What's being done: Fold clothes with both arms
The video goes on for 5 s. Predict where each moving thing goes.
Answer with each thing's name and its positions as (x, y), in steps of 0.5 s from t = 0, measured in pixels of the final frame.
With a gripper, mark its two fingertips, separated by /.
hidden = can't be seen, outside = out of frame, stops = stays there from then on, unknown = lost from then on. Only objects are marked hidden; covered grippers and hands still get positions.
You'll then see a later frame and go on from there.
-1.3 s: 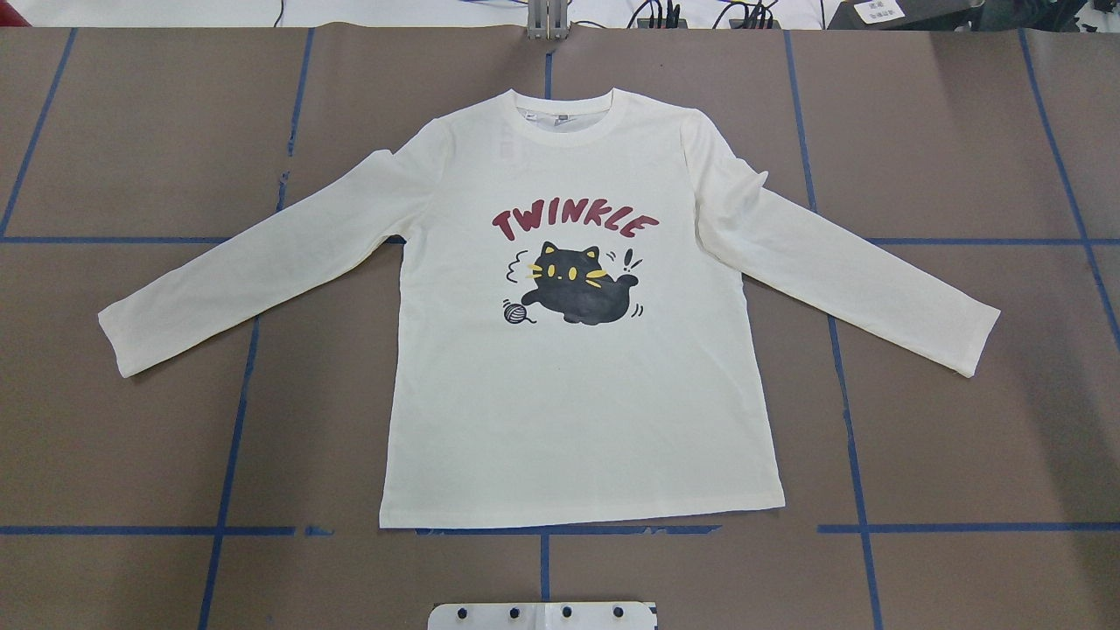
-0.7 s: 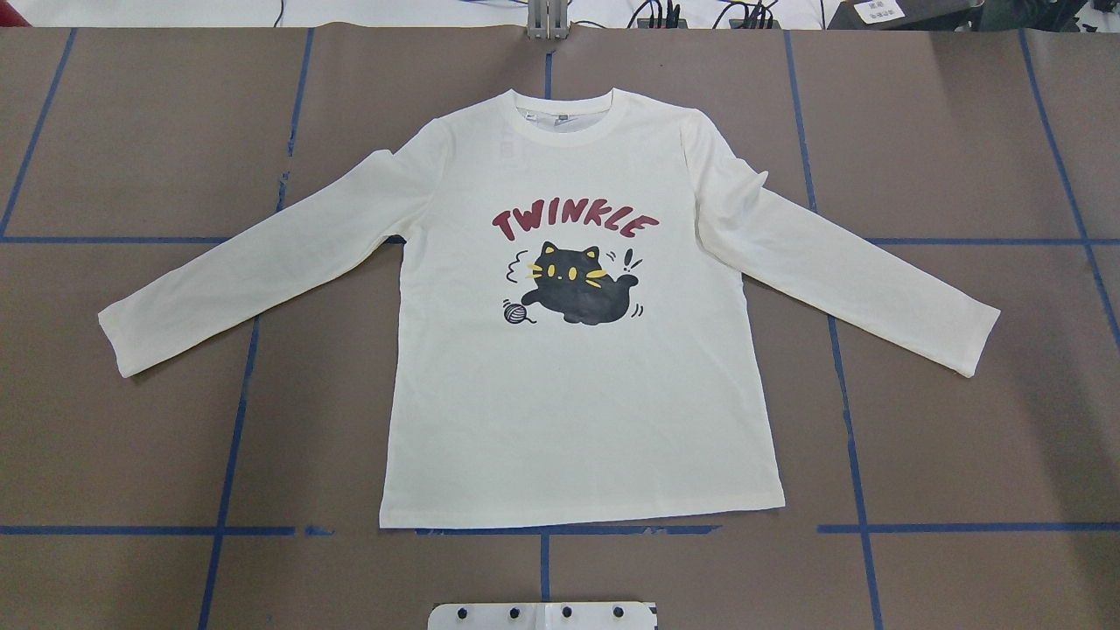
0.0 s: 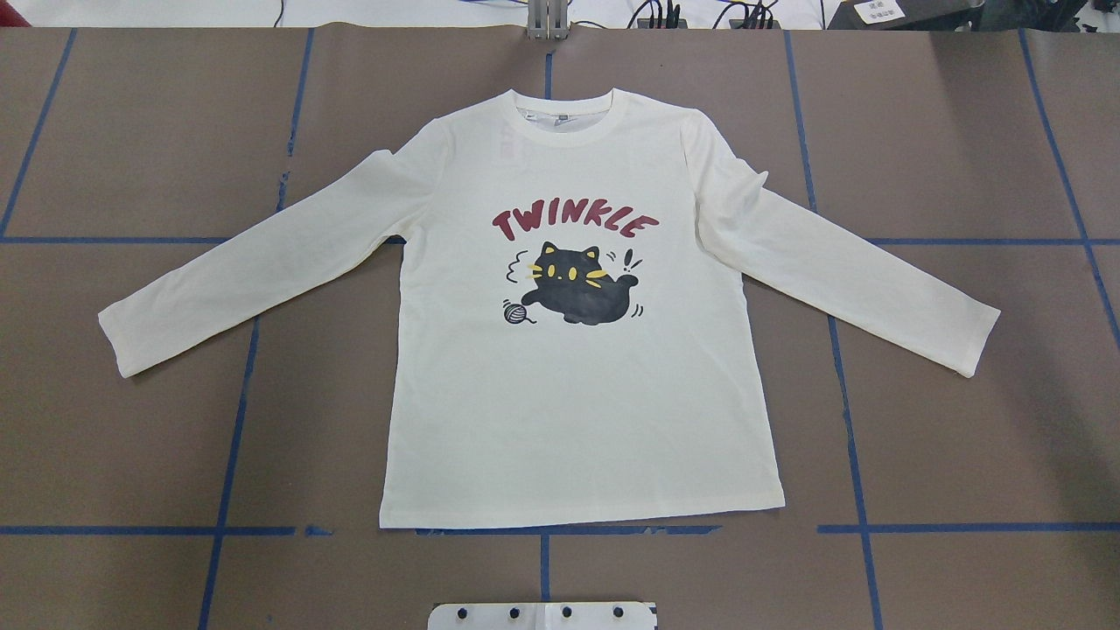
white long-sleeve cat shirt: (567, 310) (567, 310) (567, 310) (567, 310) (567, 310) (567, 310) (567, 310) (567, 310) (565, 309) (554, 307) (543, 307)
robot's right gripper: outside outside outside (1016, 284)/(1061, 285) (974, 292)/(1008, 292) (976, 308)/(1003, 307) (979, 314)/(1002, 313) (976, 304)/(976, 304) (944, 273)/(945, 273) (826, 186)/(827, 186) (664, 100)/(664, 100)

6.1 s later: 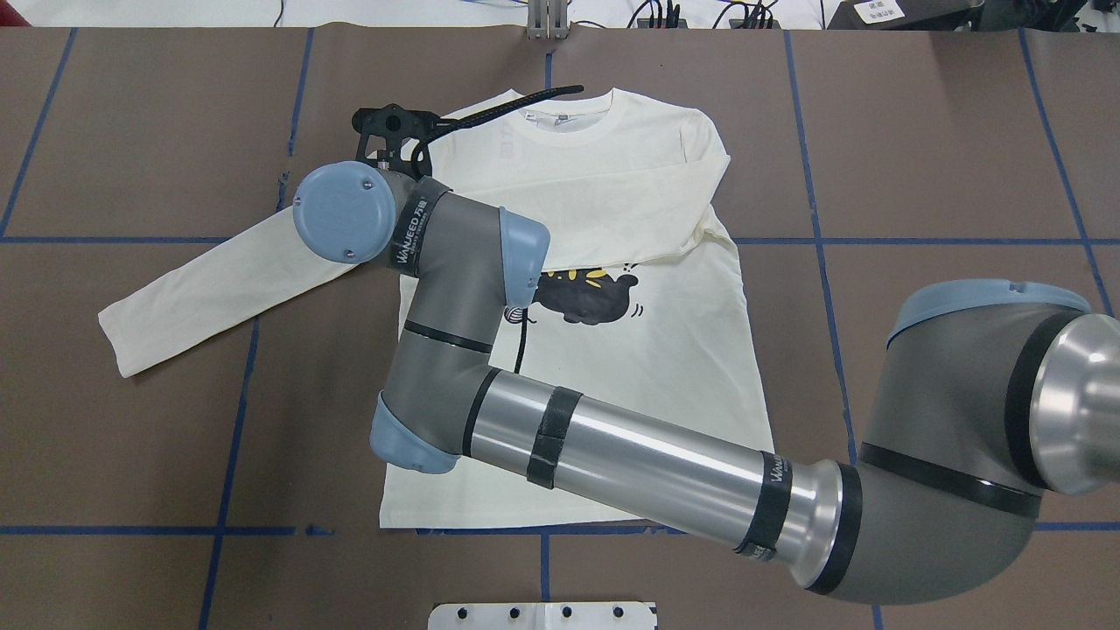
robot's left gripper: outside outside outside outside outside/(3, 304) (12, 316)/(69, 353) (47, 339)/(102, 374) (88, 345)/(136, 380) (104, 350)/(139, 375) (120, 358)/(131, 366) (148, 332)/(148, 333)
robot's right gripper: (431, 208)/(432, 208) (385, 192)/(420, 197) (394, 132)/(464, 145) (527, 83)/(599, 85) (758, 75)/(825, 62) (933, 111)/(994, 89) (964, 130)/(1025, 107) (971, 137)/(1032, 114) (972, 138)/(1033, 115) (972, 137)/(1033, 115) (978, 144)/(1039, 122)

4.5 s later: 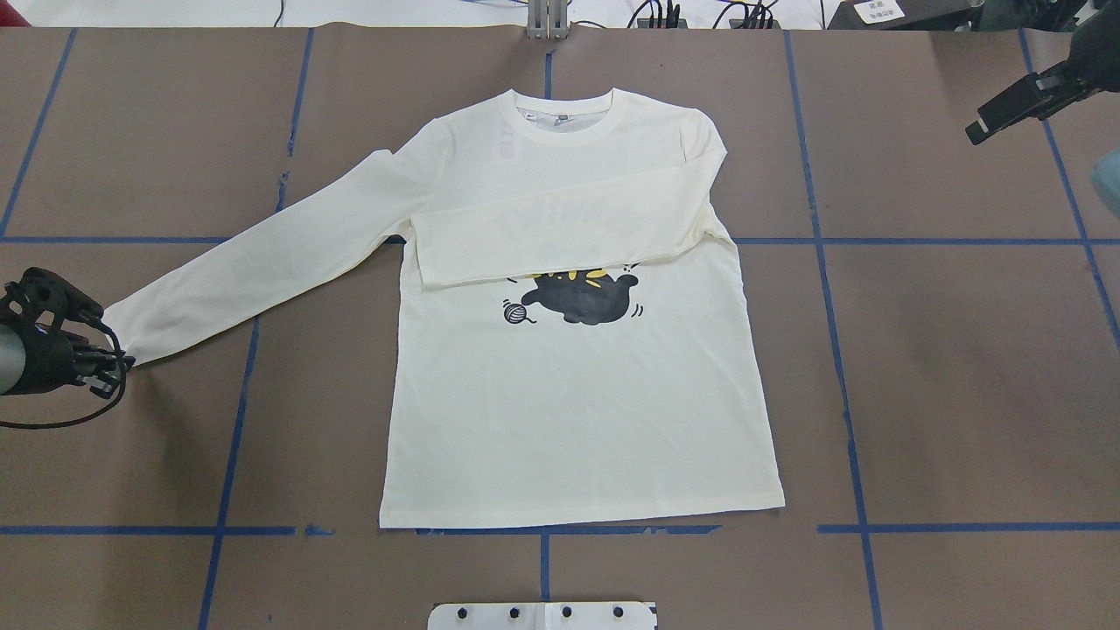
white long-sleeve cat shirt: (534, 311) (539, 309) (548, 308) (565, 309) (572, 314) stops
robot's left gripper: (121, 358)/(131, 365) (149, 329)/(150, 330) (230, 192)/(231, 193) (380, 102)/(380, 102) (578, 119)/(579, 119) (646, 193)/(647, 193) (672, 193)/(682, 195) (653, 191)/(711, 201) (518, 159)/(585, 182) (328, 126)/(389, 165) (206, 110)/(263, 158)
robot's right gripper: (972, 137)/(1033, 115) (978, 144)/(1040, 122) (985, 145)/(1047, 124) (991, 140)/(1053, 120) (994, 139)/(1057, 119) (996, 138)/(1060, 118) (997, 139)/(1060, 119) (989, 136)/(1052, 115) (893, 135)/(957, 121) (731, 149)/(801, 147) (613, 175)/(675, 180)

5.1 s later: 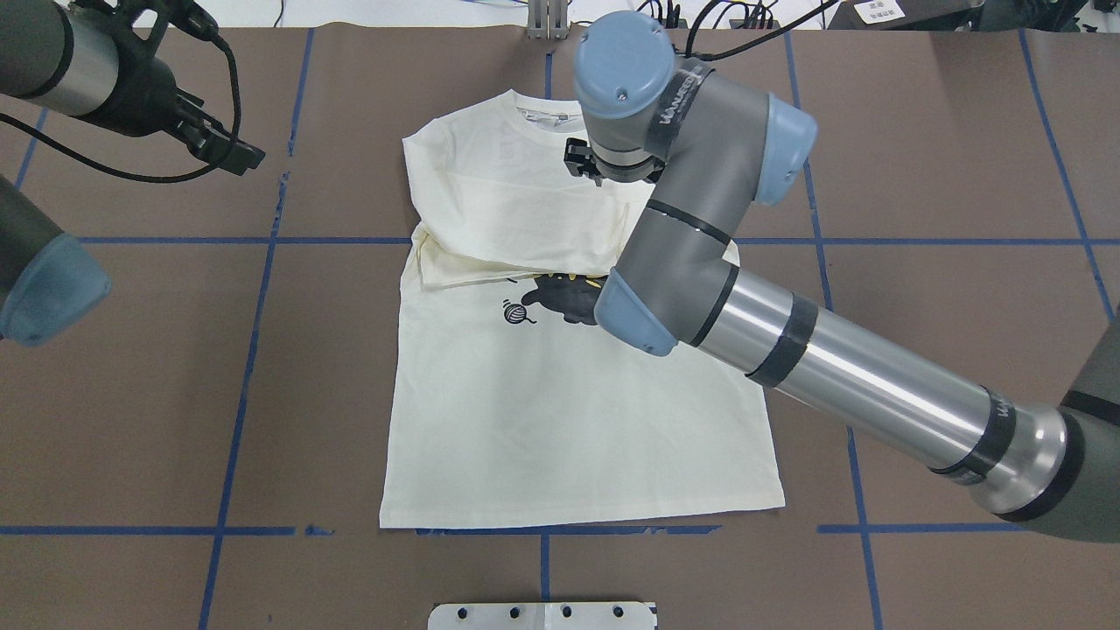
robot's left gripper: (202, 110)/(258, 159) (195, 114)/(251, 162) (195, 114)/(251, 162) (196, 116)/(252, 163) (196, 116)/(252, 163) (197, 115)/(253, 162) (197, 112)/(254, 160) (200, 110)/(258, 155) (265, 155)/(332, 168) (366, 191)/(421, 185) (408, 225)/(451, 221)
robot's right gripper: (604, 180)/(662, 185) (601, 211)/(637, 215) (599, 228)/(628, 231) (602, 235)/(623, 236) (618, 233)/(618, 233) (640, 204)/(640, 204) (675, 181)/(675, 181) (646, 178)/(678, 172) (650, 133)/(719, 127) (722, 98)/(791, 89) (742, 96)/(811, 86)

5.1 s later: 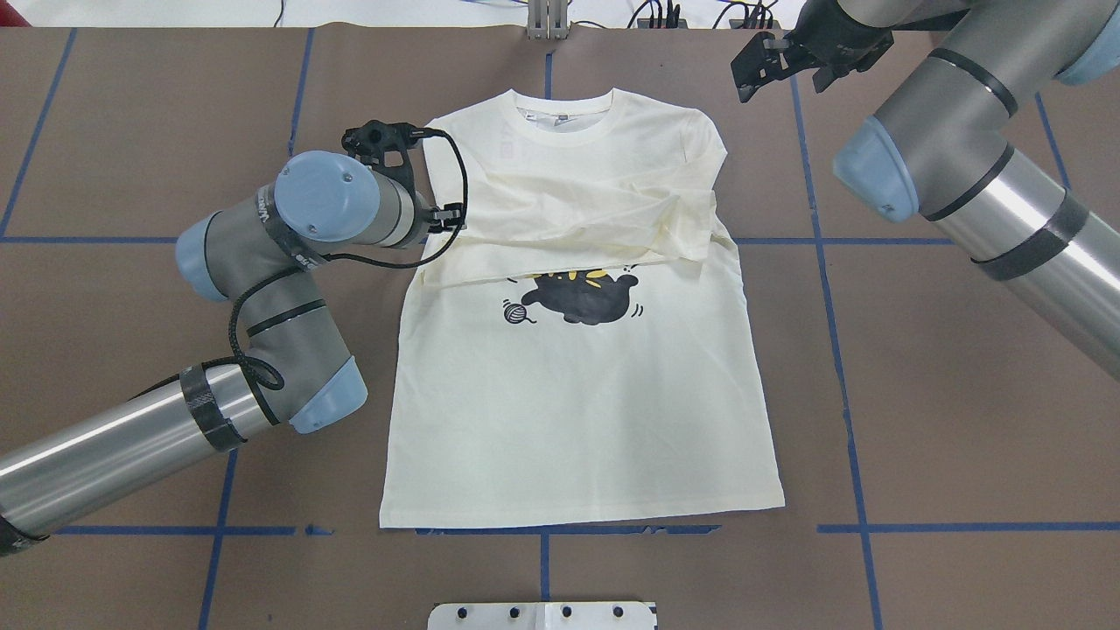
robot's left gripper: (410, 230)/(452, 226) (422, 243)/(458, 240) (438, 239)/(442, 239) (438, 237)/(441, 237) (419, 227)/(456, 233) (410, 223)/(458, 234) (412, 228)/(455, 239) (424, 237)/(453, 245) (433, 232)/(439, 234) (403, 222)/(409, 224) (380, 213)/(400, 219)

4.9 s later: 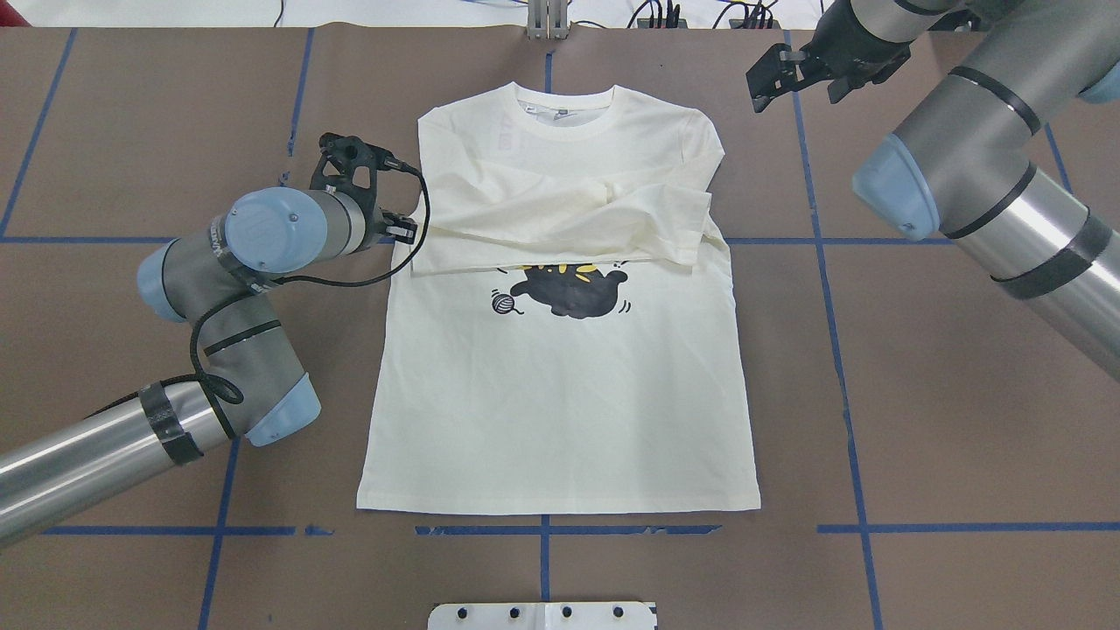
robot's left gripper: (383, 215)/(398, 220) (362, 207)/(420, 217) (336, 268)/(396, 263) (352, 371)/(400, 354) (355, 451)/(392, 437) (353, 482)/(391, 469) (357, 497)/(394, 486) (365, 500)/(391, 493) (378, 495)/(380, 495) (388, 493)/(389, 492) (390, 482)/(391, 481)
robot's right gripper: (757, 106)/(827, 98) (749, 151)/(820, 154) (735, 271)/(801, 296) (761, 390)/(820, 421) (757, 408)/(815, 442) (756, 409)/(814, 444) (754, 412)/(812, 446) (752, 415)/(810, 449) (750, 419)/(807, 452) (753, 447)/(800, 479) (734, 462)/(781, 494)

